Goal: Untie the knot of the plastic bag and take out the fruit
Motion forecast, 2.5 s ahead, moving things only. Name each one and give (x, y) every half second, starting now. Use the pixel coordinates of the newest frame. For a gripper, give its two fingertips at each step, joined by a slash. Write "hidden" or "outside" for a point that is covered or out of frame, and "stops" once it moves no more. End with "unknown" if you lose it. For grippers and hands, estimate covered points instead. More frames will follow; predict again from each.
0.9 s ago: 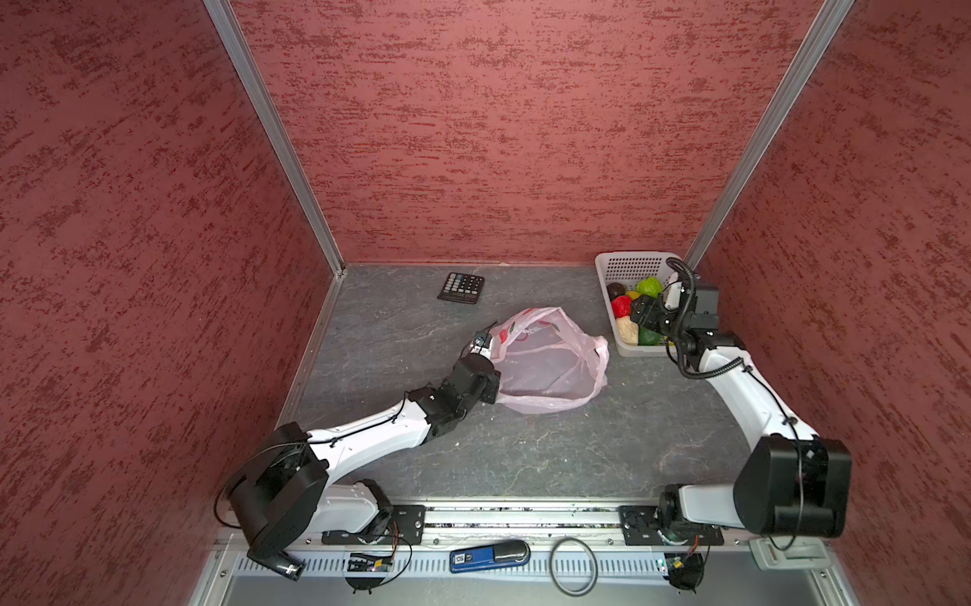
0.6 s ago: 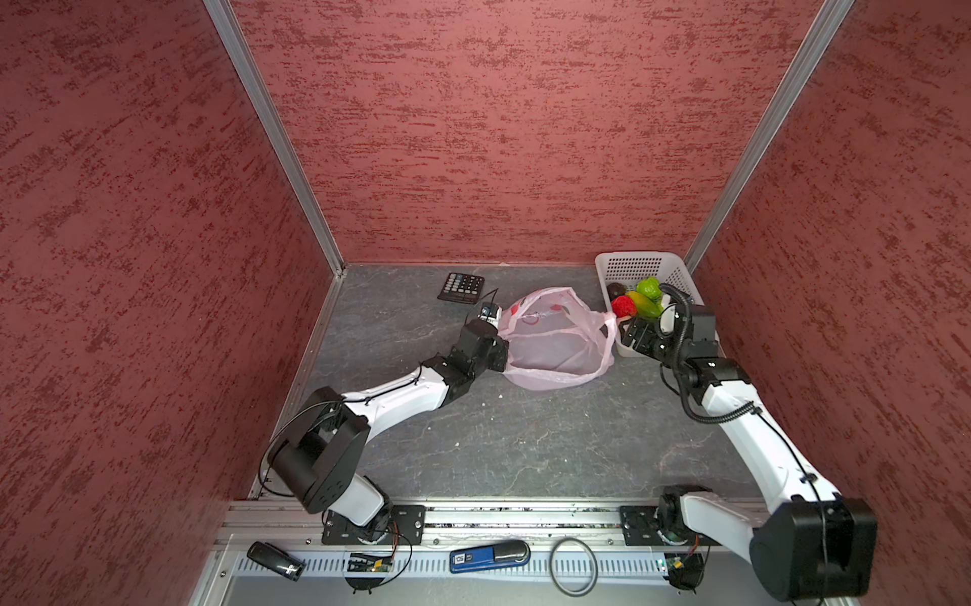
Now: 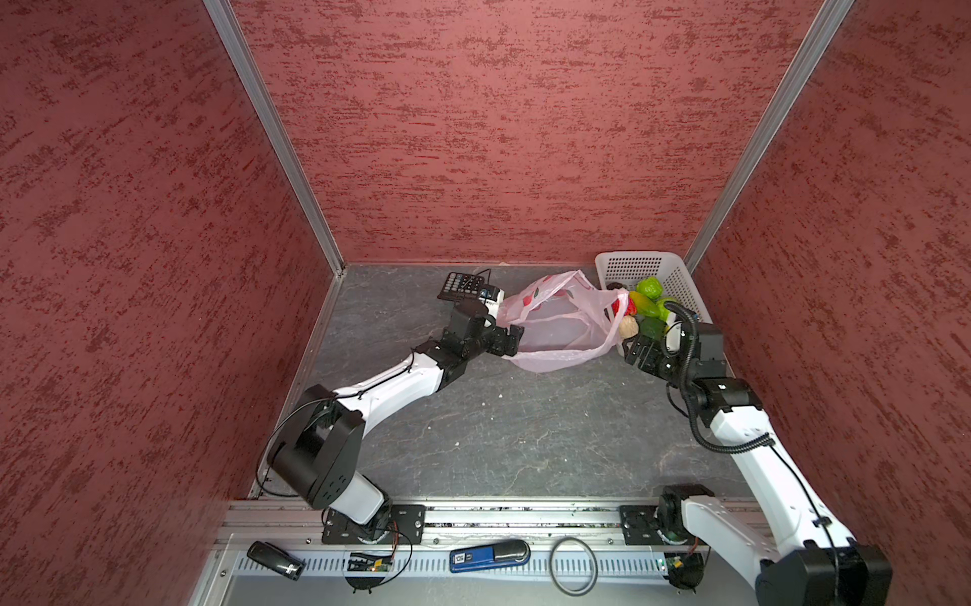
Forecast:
robot's left gripper: (491, 320)/(523, 330) (455, 339)/(491, 350) (389, 352)/(427, 352) (382, 341)/(419, 341) stops
robot's right gripper: (623, 343)/(657, 355) (630, 341)/(666, 351) (628, 345)/(664, 348) (630, 335)/(665, 337) stops

